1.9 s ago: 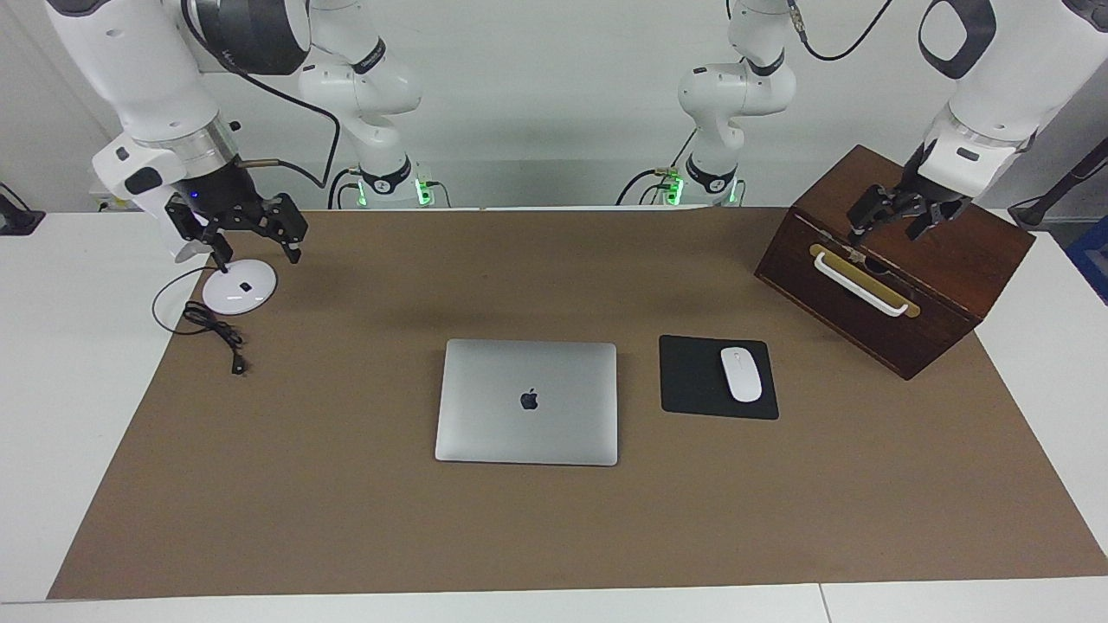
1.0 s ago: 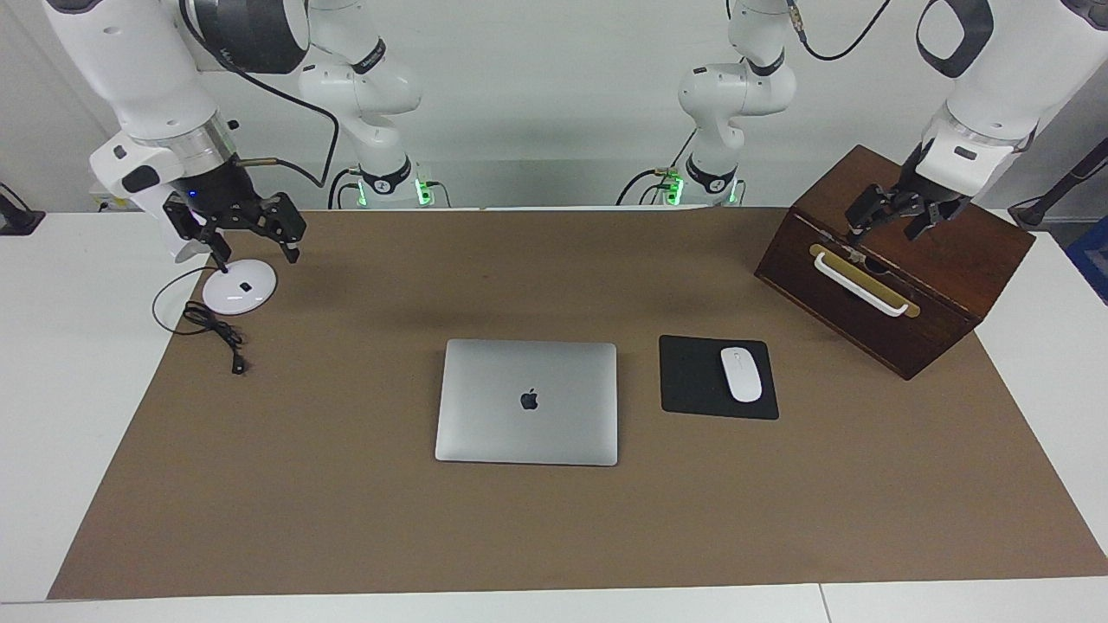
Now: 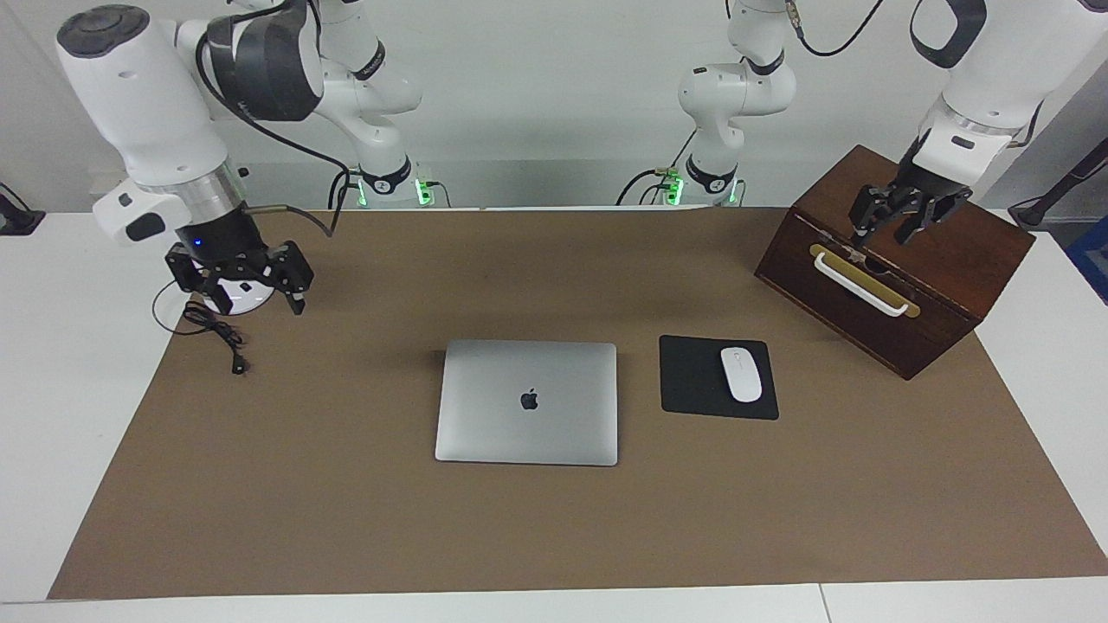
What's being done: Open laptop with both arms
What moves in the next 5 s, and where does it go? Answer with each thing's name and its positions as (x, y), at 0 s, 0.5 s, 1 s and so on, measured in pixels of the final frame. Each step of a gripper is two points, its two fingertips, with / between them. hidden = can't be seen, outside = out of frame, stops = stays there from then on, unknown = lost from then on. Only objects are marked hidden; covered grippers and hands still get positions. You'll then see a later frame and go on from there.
robot's left gripper: (859, 243)/(901, 239) (880, 267)/(880, 267) (864, 281)/(864, 280) (844, 295)/(845, 295) (770, 307)/(771, 307) (707, 293)/(708, 293) (662, 293)/(662, 293) (638, 310)/(638, 310) (624, 319)/(624, 319) (613, 327)/(614, 327) (606, 340)/(607, 340)
robot's right gripper: (231, 312)/(298, 311) (332, 376)/(394, 375) (430, 390)/(473, 388) (486, 395)/(507, 392) (537, 377)/(552, 371) (567, 378)/(579, 371) (588, 366)/(595, 358) (571, 352)/(575, 349) (563, 347)/(564, 351) (554, 349)/(554, 356) (545, 346)/(546, 356)

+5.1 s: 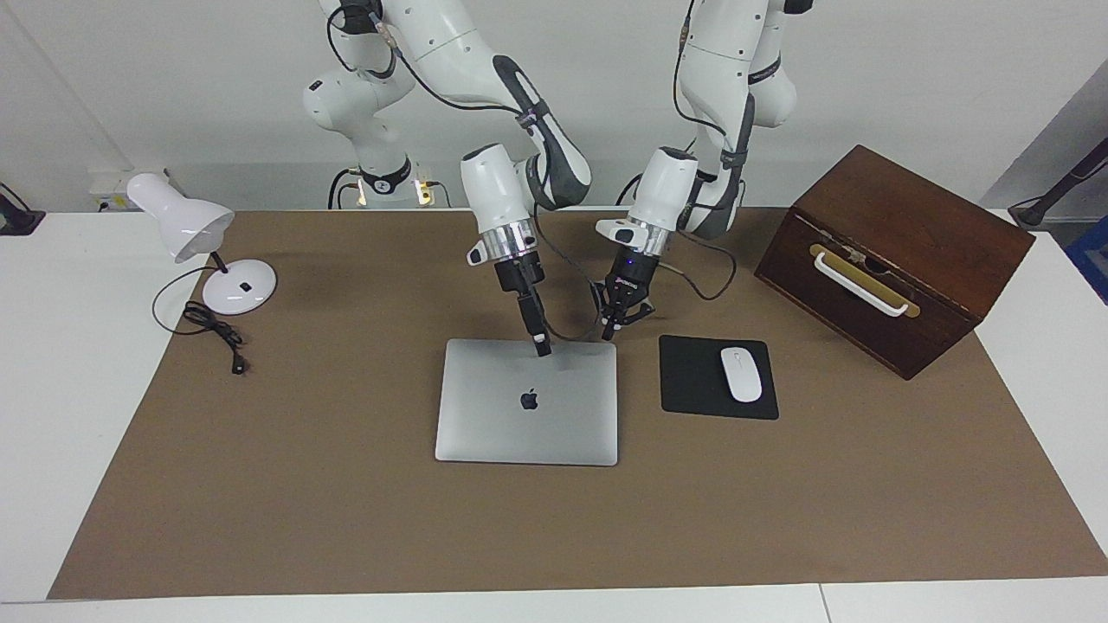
robot's left gripper: (606, 341)/(606, 341) (603, 354)/(603, 354) (606, 360)/(606, 361) (606, 367)/(606, 367) stops

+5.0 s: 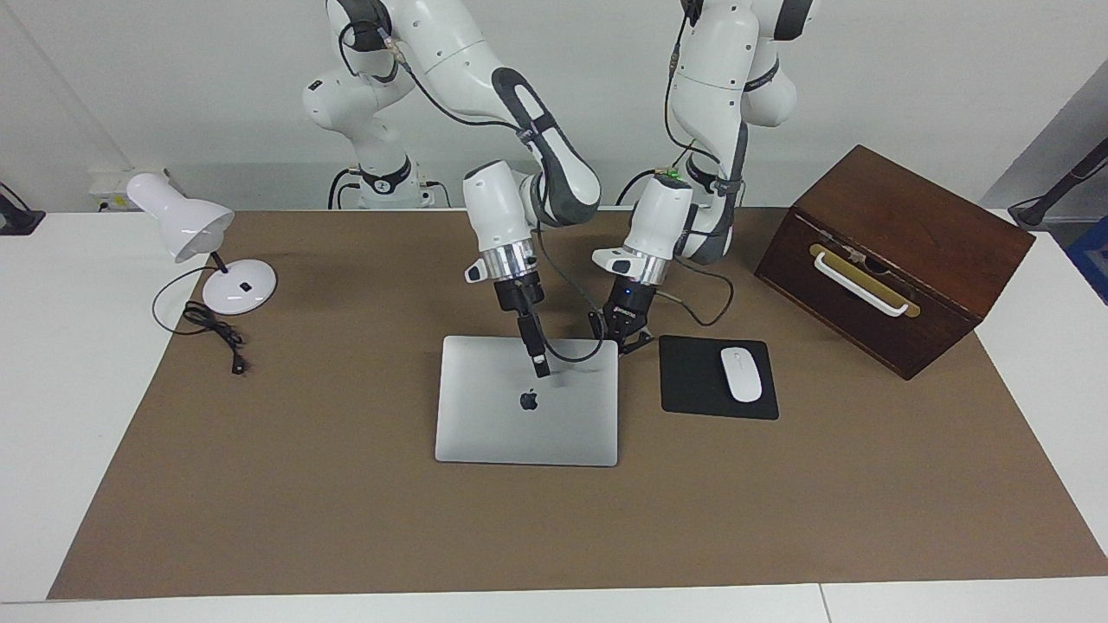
robot's right gripper: (540, 364)/(543, 376) (543, 373)/(545, 387) (539, 379)/(541, 395) (516, 380)/(525, 404) (470, 379)/(483, 413) (459, 392)/(473, 430) (452, 404)/(467, 443) (443, 408)/(457, 447) (427, 391)/(444, 431) (371, 366)/(401, 396) (276, 349)/(334, 364)

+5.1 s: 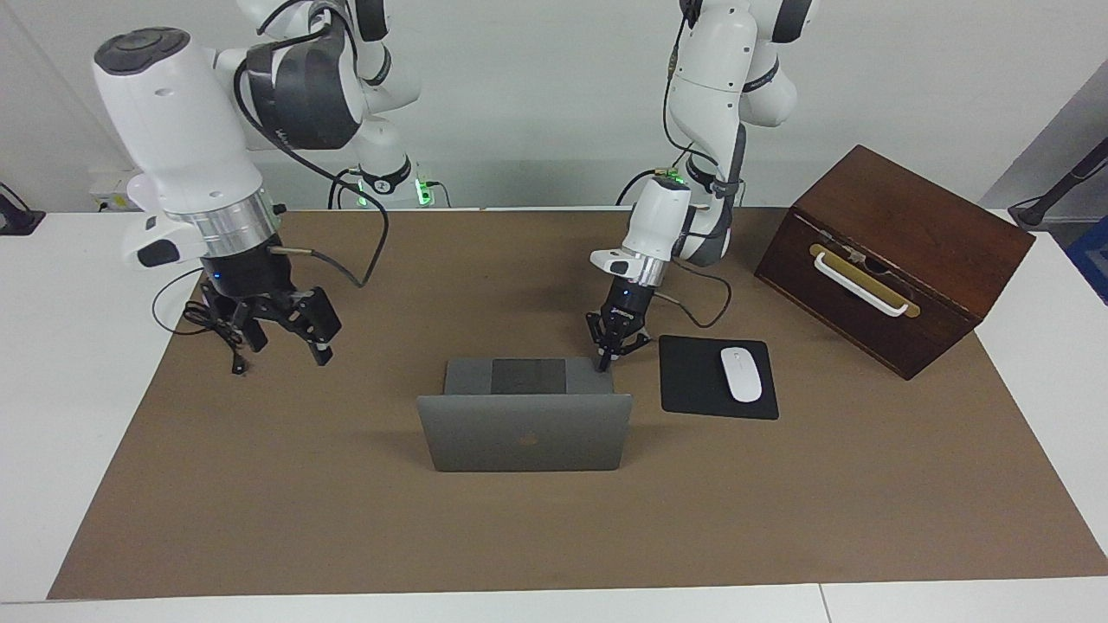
robot's left gripper: (603, 371)/(604, 371) (603, 372)/(604, 372) (605, 379)/(606, 379) (617, 359)/(618, 359) (667, 338)/(668, 338) (760, 308)/(780, 311) (818, 287)/(872, 288) (855, 270)/(908, 268) (855, 246)/(913, 245) (835, 254)/(892, 254) (843, 249)/(902, 249)
robot's right gripper: (264, 348)/(324, 361) (201, 323)/(273, 326) (194, 282)/(271, 279) (214, 274)/(288, 267) (230, 263)/(296, 264) (203, 262)/(270, 264) (204, 256)/(271, 258) (207, 239)/(273, 242) stops

